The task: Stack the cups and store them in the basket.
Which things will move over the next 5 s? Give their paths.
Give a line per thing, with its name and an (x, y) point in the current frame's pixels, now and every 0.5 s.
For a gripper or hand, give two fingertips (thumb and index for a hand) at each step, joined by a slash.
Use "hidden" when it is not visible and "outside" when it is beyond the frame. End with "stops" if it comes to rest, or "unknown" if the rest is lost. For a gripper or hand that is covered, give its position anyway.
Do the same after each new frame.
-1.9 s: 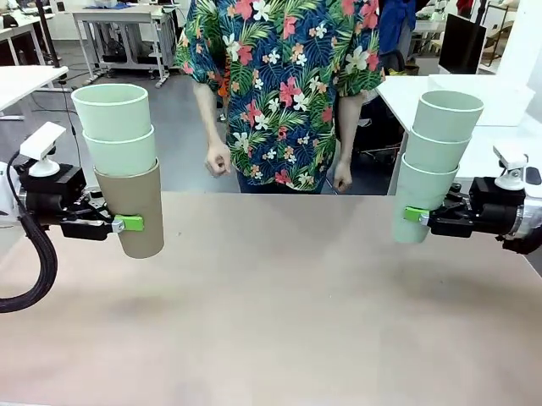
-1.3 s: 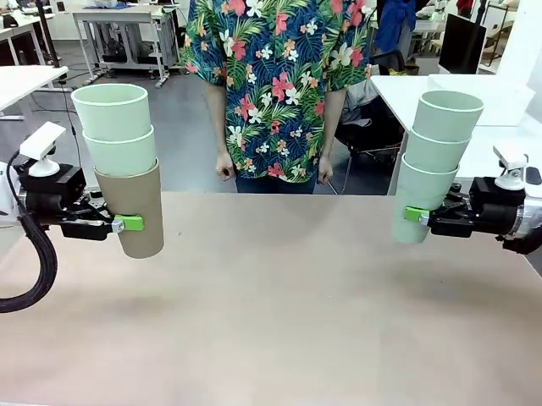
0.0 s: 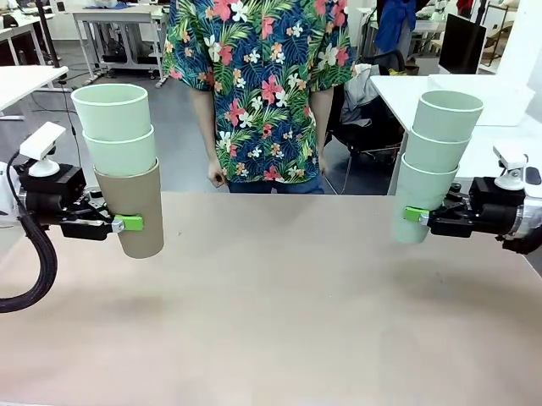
white plastic basket: (478, 100) (478, 100) (478, 100) (478, 100) (478, 100) (478, 100) (478, 100) (478, 100) (478, 100) (462, 96) (442, 74)
hand on the left: (224, 184)/(218, 184) (229, 178)/(224, 178) (233, 178)/(228, 178) (248, 183)/(243, 184) outside outside outside (412, 88)/(406, 93) (435, 74)/(432, 88) (426, 71)/(421, 82) outside
hand on the right: (322, 173)/(324, 176) (321, 178)/(325, 178) (322, 179)/(327, 179) outside outside outside (342, 158)/(347, 160) (438, 102)/(438, 109) (521, 77)/(529, 82) (508, 89)/(512, 96) (473, 63)/(467, 76)

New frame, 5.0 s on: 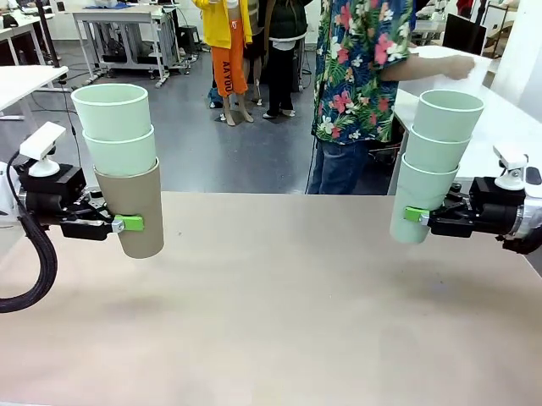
white plastic basket: (442, 74) (435, 76) (425, 83) (394, 104) (350, 127) (310, 153) (286, 196) (280, 220) (281, 224) stops
hand on the left: outside (421, 47)/(424, 51) (424, 51)/(428, 59) (406, 69)/(408, 82) (304, 99)/(306, 114) (237, 121)/(239, 135) (203, 159)/(206, 170) (191, 181)/(196, 191) (190, 186)/(196, 195) (189, 190)/(196, 199) (192, 183)/(198, 191)
hand on the right: (473, 63)/(467, 76) (453, 66)/(448, 76) (432, 75)/(426, 83) (394, 94)/(384, 101) (394, 99)/(389, 114) (380, 123)/(377, 139) (367, 160)/(366, 179) (366, 178)/(366, 198) (369, 182)/(367, 202) (371, 187)/(369, 205) (373, 196)/(367, 213)

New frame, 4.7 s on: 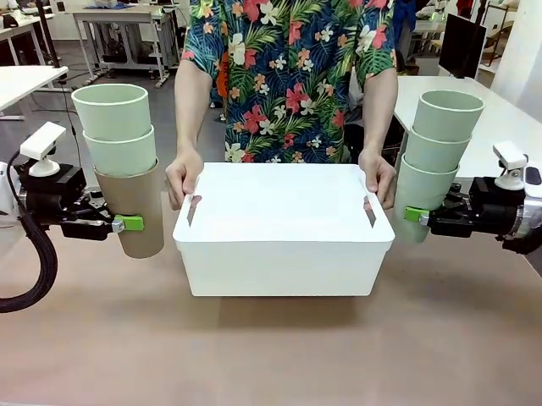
stack of three green cups: (434, 164) (434, 164) (434, 165) (444, 140) (424, 101) (370, 103) (310, 128) (288, 157) (285, 164) (286, 185) (284, 204)
white plastic basket: (283, 229) (282, 226) (281, 222) (284, 220) stops
hand on the left: (189, 192)/(196, 200) (195, 177)/(199, 185) (200, 161)/(203, 170) (205, 157)/(201, 174) (209, 156)/(201, 179) (211, 156)/(203, 178) (212, 155)/(205, 177) (210, 155)/(204, 177) stops
hand on the right: (373, 189)/(369, 206) (373, 201)/(366, 217) (373, 212)/(363, 228) (377, 214)/(365, 229) (380, 213)/(370, 228) (382, 213)/(371, 227) stops
robot's right gripper: (398, 193)/(400, 212) (398, 193)/(400, 212) (398, 193)/(400, 212) (411, 180)/(414, 198) (406, 140)/(413, 154) (349, 136)/(354, 149) (316, 165)/(321, 180) (303, 190)/(306, 207) (303, 193)/(307, 210) (306, 209)/(308, 227) (298, 223)/(297, 240)

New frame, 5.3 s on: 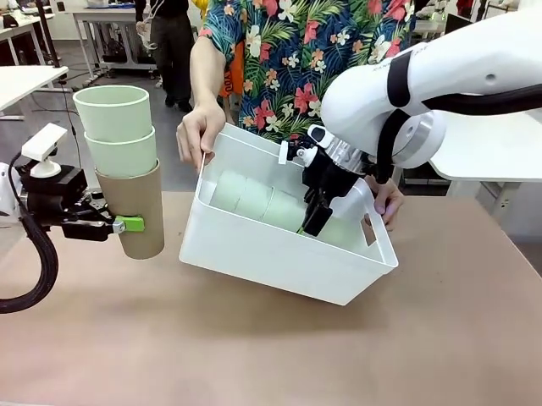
stack of three green cups: (281, 212) (278, 215) (286, 224) (290, 238) (293, 251) (294, 253) (300, 247) (301, 242) (297, 240) (275, 247) (265, 249)
white plastic basket: (285, 216) (283, 217) (280, 217) (283, 218) (285, 218) (286, 218) (293, 215) (295, 213) (296, 211) (299, 209) (300, 208)
hand on the left: (207, 151)/(199, 171) (203, 154)/(196, 173) (202, 156)/(196, 173) (206, 157)/(199, 177) (208, 159)/(202, 180) (207, 160)/(200, 181) (201, 164)/(199, 179) (195, 174)/(200, 183) (192, 184)/(201, 189) (193, 196)/(204, 201) (193, 199)/(205, 204)
hand on the right: (380, 211)/(369, 222) (379, 211)/(368, 222) (375, 215)/(364, 225) (378, 214)/(367, 226) (380, 214)/(369, 228) (382, 212)/(371, 227) (388, 195)/(381, 213) (389, 176)/(384, 193) (389, 159)/(388, 174) (388, 146)/(390, 162) (386, 141)/(391, 157)
robot's right gripper: (296, 226)/(294, 244) (296, 232)/(293, 251) (299, 226)/(295, 248) (327, 187)/(322, 208) (395, 146)/(395, 164) (436, 144)/(439, 165) stops

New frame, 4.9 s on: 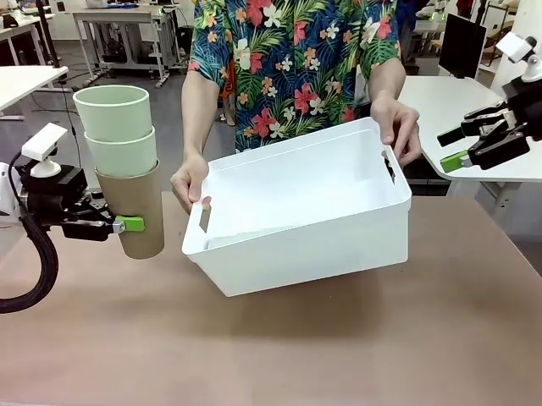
stack of brown and green cups: (123, 167) (119, 162) (144, 111) (169, 61) (230, 99) (282, 134) (290, 157) (293, 178) (296, 186) (289, 202) (286, 221)
white plastic basket: (301, 208) (296, 207) (296, 209) (296, 210) (294, 212) (293, 213) (293, 214) (294, 215) (298, 216) (301, 215) (302, 219)
hand on the left: (194, 200)/(206, 205) (191, 199)/(202, 203) (189, 200)/(201, 204) (188, 200)/(200, 205) (187, 202)/(198, 207) (185, 203)/(197, 208) (185, 203)/(197, 209) (186, 204)/(199, 208) (191, 206)/(203, 210) (196, 205)/(207, 209) (200, 209)/(209, 212)
hand on the right: (387, 141)/(391, 157) (384, 141)/(389, 157) (383, 142)/(388, 158) (383, 143)/(388, 158) (382, 145)/(387, 161) (381, 147)/(387, 162) (381, 149)/(387, 163) (382, 150)/(388, 165) (384, 152)/(391, 166) (386, 152)/(392, 167) (385, 161)/(391, 175)
robot's left gripper: (146, 225)/(160, 199) (142, 219)/(155, 194) (133, 171)/(143, 148) (167, 139)/(170, 114) (229, 159)/(224, 132) (265, 180)/(258, 154) (273, 198)/(266, 173) (275, 216)/(268, 192) (281, 222)/(273, 198) (278, 224)/(270, 198) (280, 215)/(272, 188)

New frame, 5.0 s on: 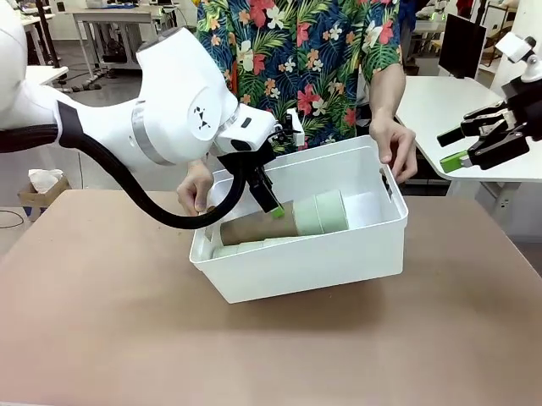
stack of three green cups: (270, 257) (273, 254) (269, 244) (266, 234) (263, 224) (265, 205) (267, 185) (269, 166) (271, 150) (300, 145) hidden
stack of brown and green cups: (286, 221) (289, 220) (284, 213) (280, 206) (275, 200) (277, 185) (279, 170) (280, 155) (283, 138) (309, 128) (356, 113)
white plastic basket: (302, 219) (306, 216) (303, 211) (300, 206) (296, 200) (296, 185) (295, 169) (295, 154) (301, 140) (324, 134) (367, 116)
hand on the left: (200, 209)/(209, 212) (202, 205)/(213, 209) (199, 189)/(209, 195) (196, 174)/(205, 182) (193, 159)/(201, 168) (200, 145)/(206, 155) (207, 131)/(212, 142) (214, 117)/(218, 129) (224, 107)/(228, 118) (254, 107)/(257, 124) (323, 100)/(326, 113)
hand on the right: (385, 161)/(391, 175) (390, 156)/(396, 170) (391, 155)/(397, 170) (392, 155)/(397, 170) (394, 155)/(398, 170) (387, 142)/(391, 156) (380, 130)/(384, 142) (373, 118)/(377, 129) (368, 106)/(373, 117) (375, 92)/(381, 101) (402, 75)/(407, 85)
robot's left gripper: (280, 215)/(272, 188) (268, 185)/(264, 158) (177, 144)/(187, 121) (77, 147)/(98, 122) (69, 155)/(91, 128) stops

